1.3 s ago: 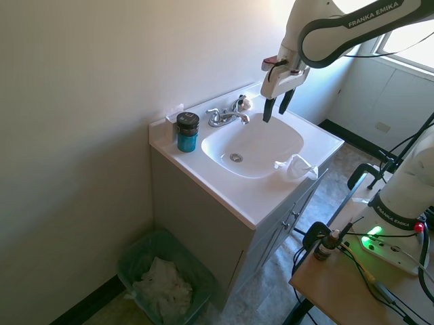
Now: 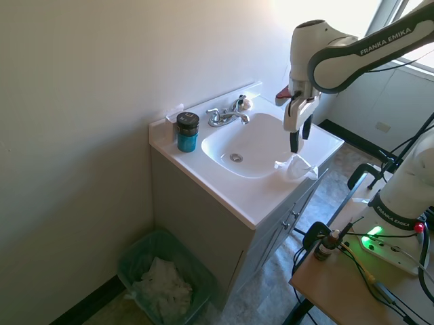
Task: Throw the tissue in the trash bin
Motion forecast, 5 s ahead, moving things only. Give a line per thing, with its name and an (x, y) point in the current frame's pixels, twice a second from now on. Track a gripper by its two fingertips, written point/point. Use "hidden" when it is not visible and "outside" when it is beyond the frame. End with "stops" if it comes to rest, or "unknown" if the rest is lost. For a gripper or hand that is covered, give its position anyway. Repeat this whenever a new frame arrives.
crumpled white tissue: (297, 167) (297, 167) (297, 167) (295, 167) (287, 158) (261, 156) (216, 178) (189, 203) (185, 222) (186, 261) (176, 301)
gripper: (305, 138)/(295, 151) (303, 150)/(294, 165) (300, 157)/(291, 171) (297, 160)/(291, 169) (291, 158)/(290, 160) (267, 148)/(267, 148) (214, 166)/(214, 167) (185, 202)/(185, 202) (184, 211)/(184, 211) (186, 204)/(180, 213) (193, 173)/(179, 188)

